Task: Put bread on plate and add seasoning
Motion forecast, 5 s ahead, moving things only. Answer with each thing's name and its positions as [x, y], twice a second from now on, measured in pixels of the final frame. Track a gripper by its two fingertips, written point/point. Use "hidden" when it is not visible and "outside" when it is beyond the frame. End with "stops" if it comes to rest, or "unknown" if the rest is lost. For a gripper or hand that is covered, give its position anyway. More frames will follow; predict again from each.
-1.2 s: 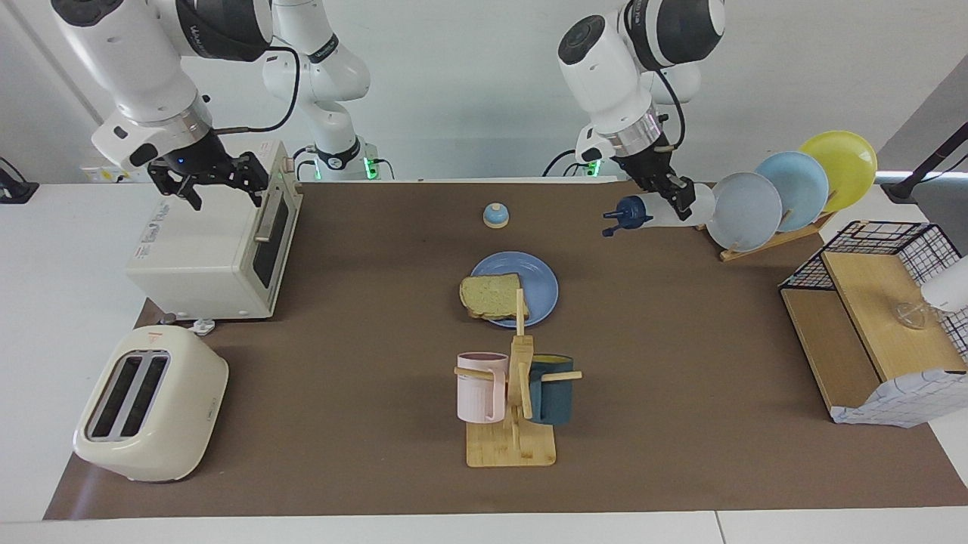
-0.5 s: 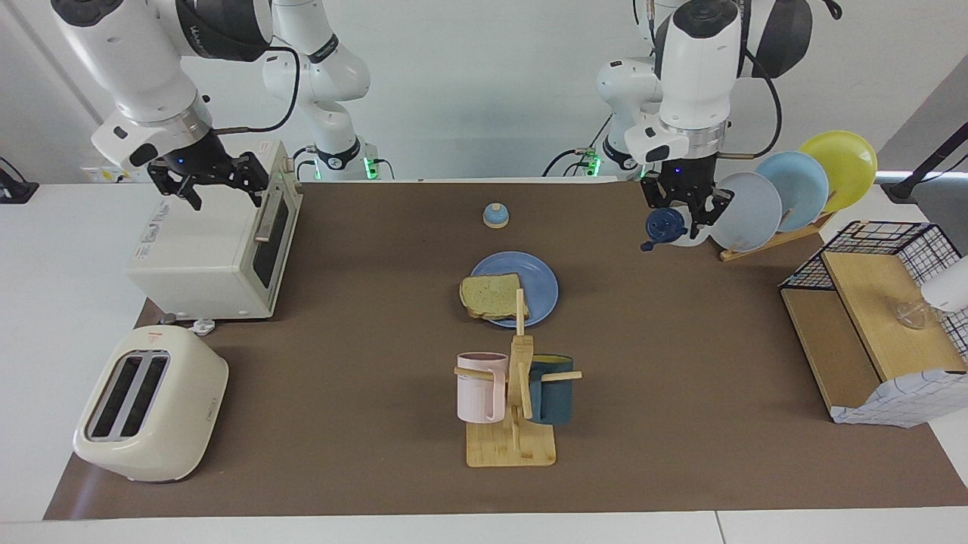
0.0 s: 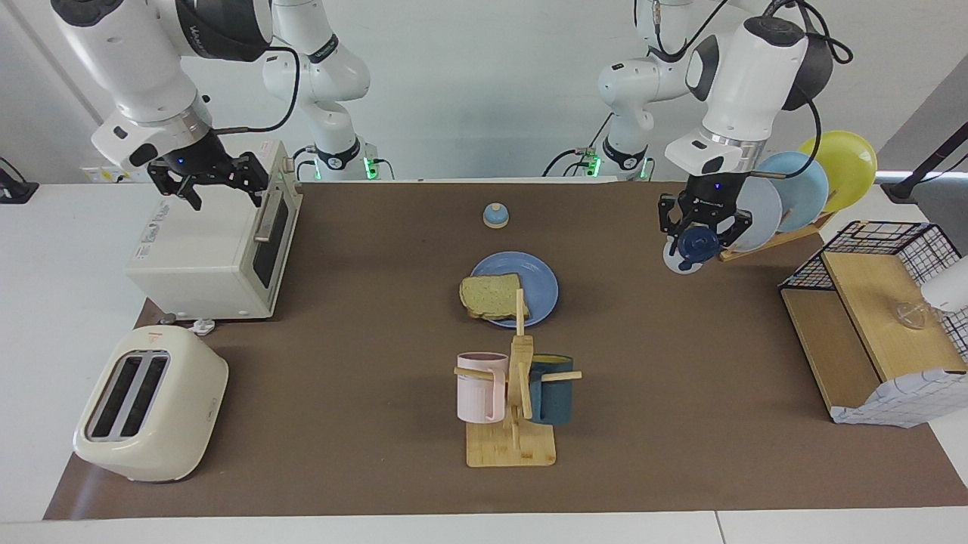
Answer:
white seasoning bottle with blue cap: [690, 249] [685, 266] [674, 285] [656, 307] [643, 322] [640, 326] [638, 326] stops
robot's left gripper: [675, 254]/[701, 260] [670, 274]/[695, 276] [658, 294]/[681, 295] [642, 318]/[664, 320] [631, 332]/[651, 334] [627, 335]/[647, 338] [625, 336]/[645, 339] [622, 334]/[647, 337] [613, 326]/[654, 332] [610, 320]/[650, 326] [608, 303]/[649, 309]

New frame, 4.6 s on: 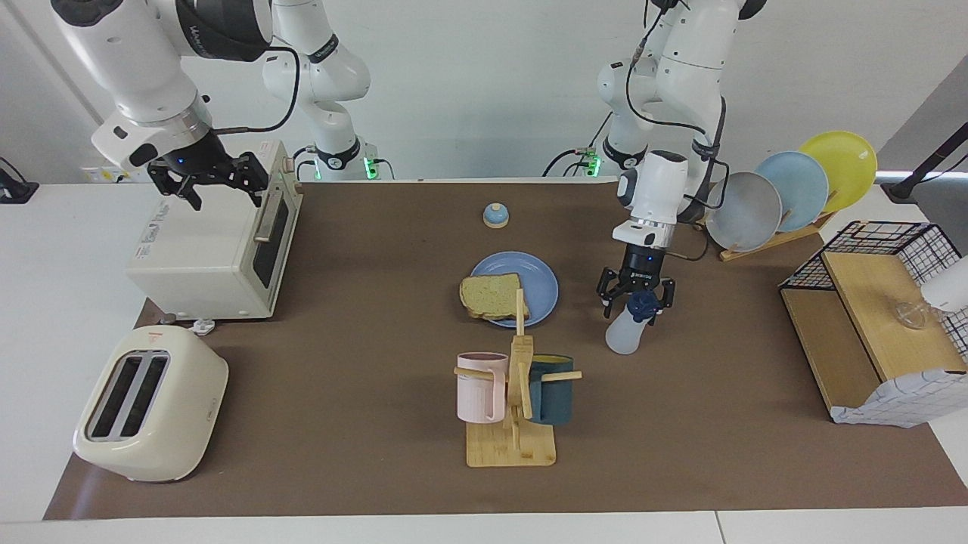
robot's left gripper: [610, 318]/[651, 324] [602, 299]/[643, 306] [561, 283]/[600, 293] [546, 281]/[586, 292] [553, 261]/[597, 270] [611, 248]/[659, 252] [666, 232]/[718, 234] [710, 210]/[762, 214] [728, 207]/[777, 212] [737, 196]/[790, 201] [729, 196]/[780, 201]

